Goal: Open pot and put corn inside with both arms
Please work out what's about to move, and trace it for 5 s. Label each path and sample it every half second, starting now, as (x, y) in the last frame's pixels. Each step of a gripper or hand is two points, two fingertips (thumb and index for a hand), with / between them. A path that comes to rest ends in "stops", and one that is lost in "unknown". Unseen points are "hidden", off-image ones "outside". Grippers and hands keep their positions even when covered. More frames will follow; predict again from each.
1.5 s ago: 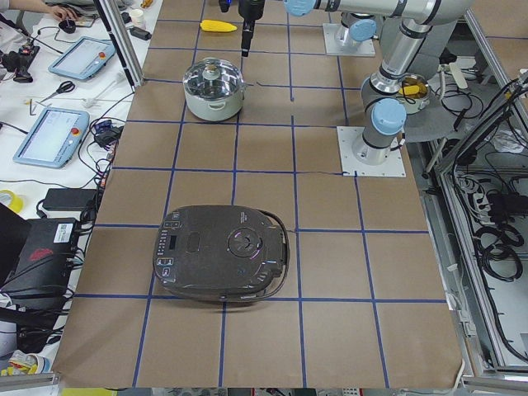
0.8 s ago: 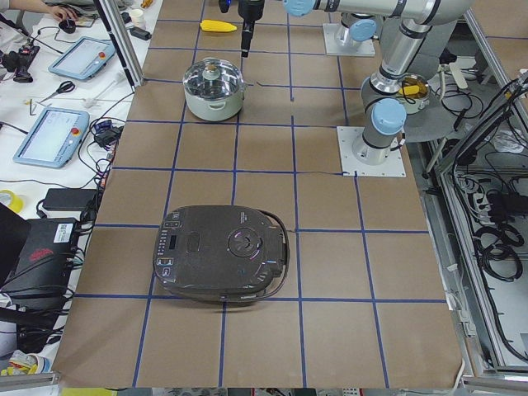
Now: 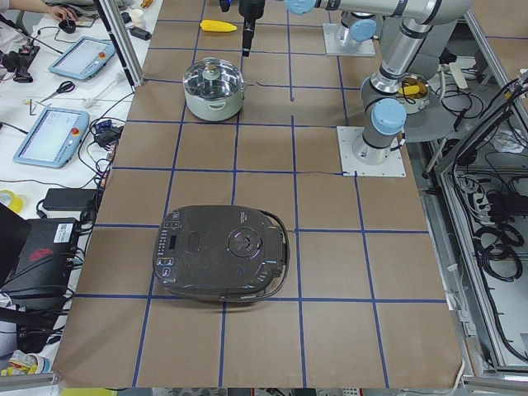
right gripper: (246, 57)/(247, 52) (243, 57)/(243, 52) (239, 57)/(240, 52) (236, 57)/(237, 52) (219, 66)/(219, 60) (206, 73)/(207, 67) (207, 75)/(208, 68) (208, 76)/(209, 70) (209, 76)/(209, 70) (210, 74)/(210, 70) (205, 76)/(206, 72)

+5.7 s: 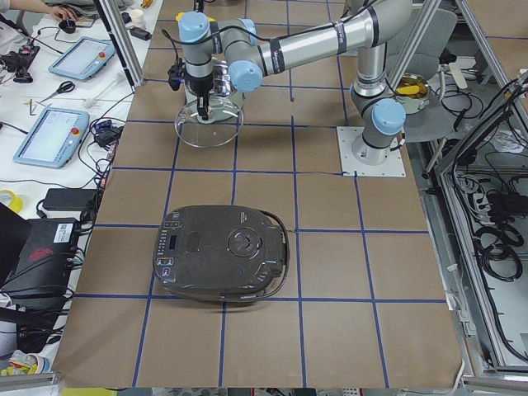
glass pot lid: (209, 122) (218, 147) (225, 165) (226, 168) (228, 172) stops
yellow corn cob: (196, 20) (205, 51) (211, 74) (212, 83) (213, 91) stops
right gripper: (205, 120)/(205, 116) (215, 146)/(215, 141) (221, 164)/(221, 159) (222, 167)/(222, 162) (223, 170)/(223, 165) (223, 143)/(223, 137) (222, 110)/(223, 104) (221, 77)/(223, 71) (225, 64)/(226, 58) (230, 55)/(231, 50) (231, 56)/(232, 51)
left gripper: (199, 24)/(199, 18) (206, 55)/(206, 49) (212, 76)/(212, 69) (213, 75)/(213, 68) (215, 74)/(215, 66) outside outside outside outside outside outside
human hand: (62, 21)/(73, 19) (62, 21)/(73, 19) (62, 21)/(73, 19) (62, 21)/(73, 19) (62, 21)/(73, 19) (57, 21)/(67, 19) (50, 21)/(60, 19) (44, 21)/(53, 19) (37, 26)/(46, 21) (30, 32)/(39, 23) (31, 30)/(39, 23)

